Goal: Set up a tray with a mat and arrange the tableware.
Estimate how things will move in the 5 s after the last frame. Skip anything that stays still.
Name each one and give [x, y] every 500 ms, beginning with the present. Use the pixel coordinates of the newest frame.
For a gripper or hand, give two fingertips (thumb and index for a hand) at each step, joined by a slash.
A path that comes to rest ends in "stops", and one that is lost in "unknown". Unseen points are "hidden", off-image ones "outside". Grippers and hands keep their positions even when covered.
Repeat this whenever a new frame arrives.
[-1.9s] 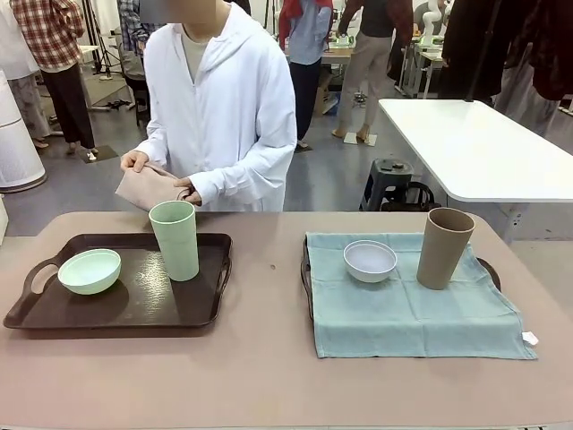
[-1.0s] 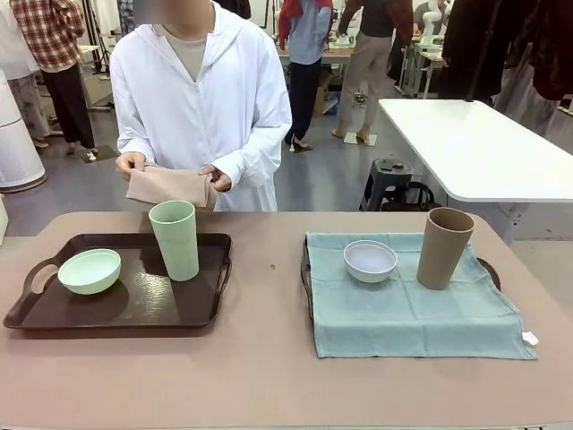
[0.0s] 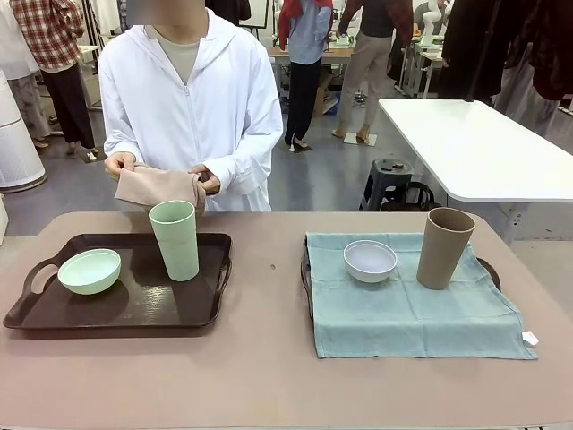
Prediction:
beige cloth mat: [160, 190] [168, 188] [186, 188] [203, 195] [204, 196] [204, 196] [204, 197] [201, 197] [199, 202] [195, 200] [190, 199]
hand on the left: [129, 170]/[122, 172] [137, 169]/[130, 171] [157, 172]/[150, 177] [183, 159]/[181, 169] [187, 154]/[186, 167] [199, 155]/[188, 168] [184, 159]/[183, 169] [165, 165]/[160, 171] [136, 159]/[129, 160] [133, 149]/[126, 148] [152, 141]/[144, 140]
hand on the right: [189, 172]/[199, 184] [196, 170]/[205, 182] [203, 154]/[212, 167] [198, 155]/[207, 164] [198, 158]/[203, 166] [199, 159]/[201, 165] [192, 159]/[200, 165] [215, 163]/[219, 168] [258, 176]/[263, 182] [257, 178]/[261, 185] [234, 161]/[230, 170]
robot's left gripper: outside outside outside outside outside [16, 167]/outside [37, 174]/outside [34, 172]/outside [34, 192]/outside [10, 225]/outside [34, 232]/outside
robot's right gripper: outside outside outside outside [548, 143]/[544, 135] [422, 160]/[422, 172] [386, 183]/[384, 198] [381, 175]/[379, 194] [295, 184]/[299, 212] [247, 192]/[253, 213] [238, 207]/[240, 225]

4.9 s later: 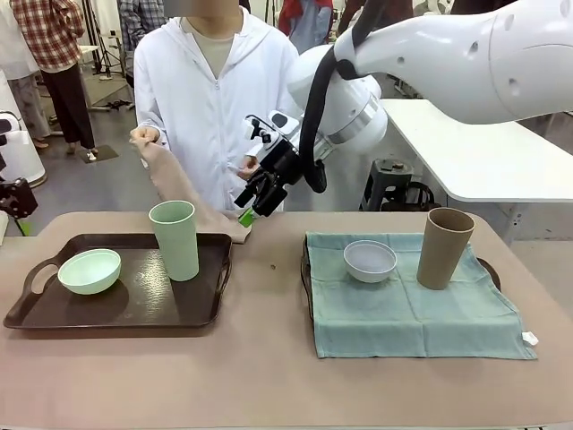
beige cloth mat: [187, 199] [200, 201] [202, 200] [202, 198] [202, 186] [197, 164] [191, 163] [187, 165] [184, 168] [186, 170] [188, 178]
hand on the left: [144, 141]/[135, 139] [183, 142]/[178, 147] [190, 143]/[186, 149] [197, 140]/[192, 147] [196, 130]/[190, 138] [194, 116]/[189, 123] [184, 101]/[178, 108] [171, 89]/[163, 97] [180, 93]/[173, 102] [179, 103]/[175, 111] [168, 116]/[163, 121]
hand on the right: [242, 165]/[237, 174] [201, 143]/[199, 155] [199, 142]/[199, 155] [203, 139]/[200, 153] [207, 121]/[200, 133] [207, 93]/[193, 106] [197, 94]/[184, 107] [189, 99]/[182, 106] [186, 101]/[180, 107] [193, 108]/[186, 116] [211, 120]/[205, 128]
robot's left gripper: [28, 234]/outside [56, 214]/[18, 222] [53, 221]/[15, 228] [60, 238]/[23, 242] [67, 253]/[31, 256] [68, 256]/[33, 258] [70, 256]/[35, 258] [71, 261]/[37, 263] [80, 269]/[46, 271] [81, 271]/[48, 272] [85, 268]/[52, 269]
robot's right gripper: [238, 206]/[242, 223] [237, 206]/[238, 223] [234, 209]/[236, 226] [217, 221]/[223, 239] [204, 219]/[205, 239] [202, 222]/[203, 242] [203, 223]/[198, 243] [195, 231]/[191, 252] [185, 237]/[181, 258] [175, 243]/[172, 264] [166, 254]/[165, 260]

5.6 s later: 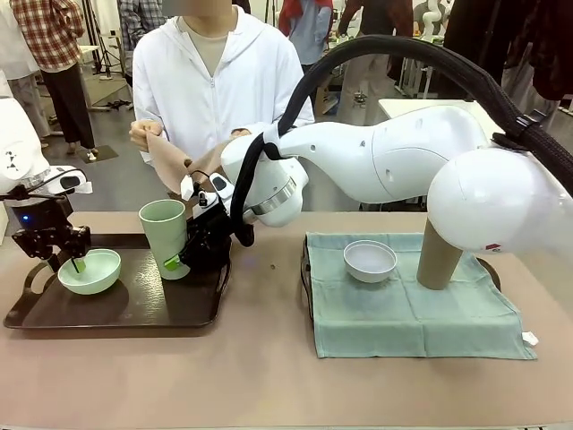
light green bowl: [90, 271] [90, 268] [89, 269] [56, 232] [35, 213] [38, 220] [39, 219] [39, 219] [39, 219] [39, 219] [46, 224]
tall green cup: [167, 238] [167, 238] [167, 239] [173, 205] [168, 176] [167, 176] [167, 176] [167, 176] [167, 176] [167, 176] [176, 186]
beige cloth mat: [190, 188] [184, 175] [168, 137] [170, 168] [143, 218] [125, 257] [120, 298] stops
hand on the left: [155, 133]/[148, 134] [116, 112]/[107, 117] [79, 43]/[92, 63] [90, 94]/[94, 107] [48, 185]/[39, 189] [5, 258]/[4, 269] [9, 278]/[0, 295] [86, 216]/[79, 228] [85, 213]/[77, 211] outside outside
hand on the right: [232, 133]/[229, 142] [261, 117]/[255, 125] [252, 60]/[242, 69] [248, 110]/[244, 121] [227, 219]/[226, 230] [220, 268]/[218, 281] [209, 296]/[218, 311] [223, 231]/[233, 244] [235, 212]/[236, 225] outside outside
robot's left gripper: [80, 270]/[58, 271] [71, 271]/[67, 271] [66, 271]/[64, 271] [35, 238]/[34, 238] [11, 218]/[9, 218] [14, 223]/[12, 223] stops
robot's right gripper: [166, 257]/[166, 258] [168, 253]/[167, 262] [170, 247]/[170, 265] [175, 220]/[176, 240] [175, 191]/[174, 215] stops

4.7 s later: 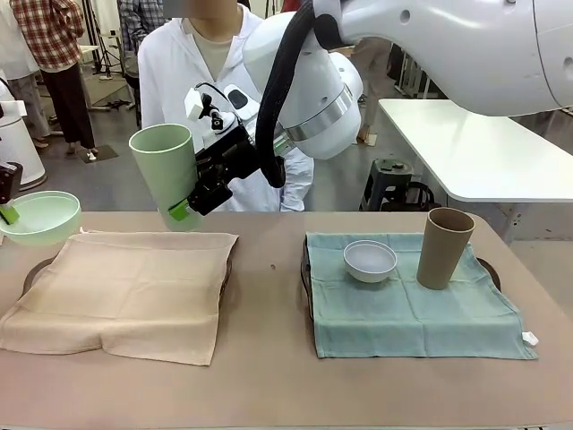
light green bowl: [39, 219] [51, 228] [83, 245] [98, 248] [98, 250] [106, 256] [109, 262] stops
tall green cup: [167, 176] [183, 192] [170, 222] [167, 234] [167, 236] [171, 242] [174, 245] stops
robot's left gripper: [14, 221]/[11, 222] [28, 231]/[26, 231] [61, 248]/[59, 249] [76, 252]/[75, 252] [77, 254]/[76, 254] [84, 258]/[82, 258] [96, 261]/[82, 262] [98, 261]/[80, 262] [104, 257]/[68, 259] [90, 245]/[52, 243] [87, 234]/[50, 226]
robot's right gripper: [174, 192]/[173, 215] [186, 206]/[183, 226] [176, 232]/[171, 251] [172, 245]/[168, 264] [172, 247]/[169, 266] [175, 253]/[173, 272] [177, 251]/[174, 273] [182, 250]/[180, 272] [213, 248]/[207, 268] [243, 231]/[224, 242] [279, 219]/[242, 222]

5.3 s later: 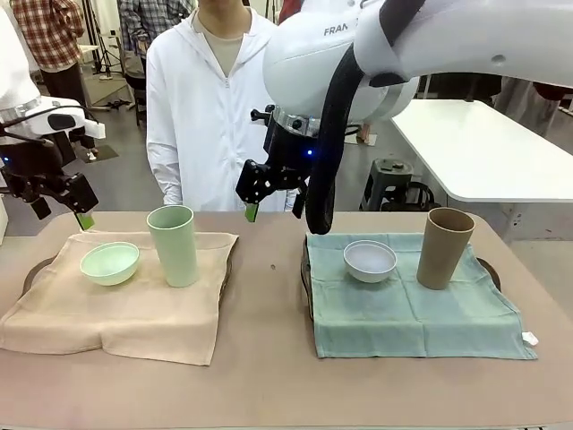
robot's left gripper: [86, 227]/[48, 218] [85, 229]/[47, 220] [85, 229]/[47, 220] [85, 229]/[47, 220] [79, 228]/[40, 220] [60, 219]/[21, 214] [52, 213]/[13, 212] [20, 207]/outside outside outside outside
robot's right gripper: [296, 215]/[252, 218] [295, 214]/[251, 217] [295, 214]/[251, 217] [295, 214]/[251, 217] [354, 204]/[309, 204] [451, 205]/[402, 197] [459, 207]/[409, 198] [502, 212]/[460, 190] [571, 238]/[549, 198] outside outside

